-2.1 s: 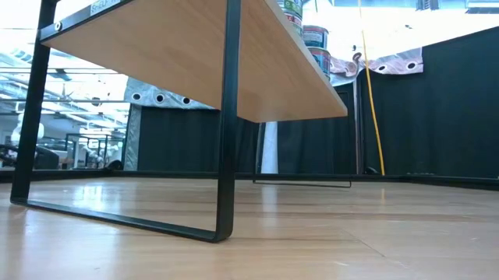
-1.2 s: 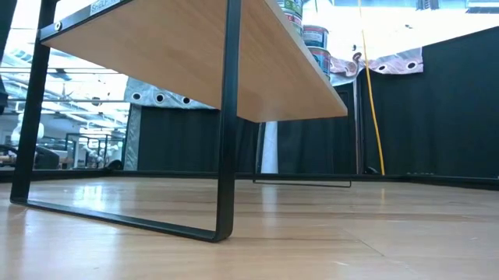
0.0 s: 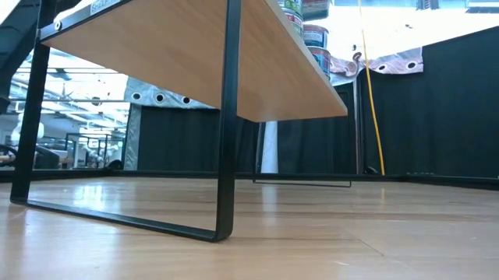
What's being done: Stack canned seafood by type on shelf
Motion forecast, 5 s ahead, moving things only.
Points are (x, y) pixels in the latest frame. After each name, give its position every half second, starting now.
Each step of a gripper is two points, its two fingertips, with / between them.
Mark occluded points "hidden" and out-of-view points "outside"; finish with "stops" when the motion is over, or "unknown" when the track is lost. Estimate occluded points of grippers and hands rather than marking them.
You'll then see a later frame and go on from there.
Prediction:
blue-labeled seafood can: (313, 6) (314, 7) (312, 17) stops
left gripper: outside outside outside outside outside outside outside outside outside (141, 67)/(137, 67) (131, 61)/(126, 61)
right gripper: outside outside outside outside outside outside outside outside outside (389, 82)/(390, 85) (399, 74)/(400, 77)

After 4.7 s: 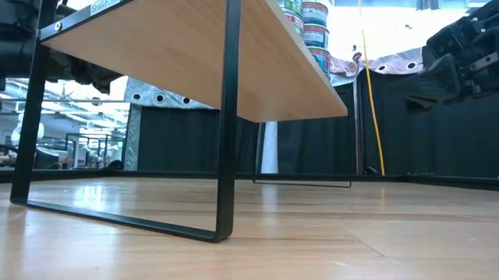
left gripper: (140, 66)/(136, 66) (125, 58)/(120, 58) (142, 70)/(137, 70) stops
right gripper: (388, 86)/(390, 89) (405, 66)/(406, 69) (406, 70)/(407, 73) (402, 64)/(403, 67) stops

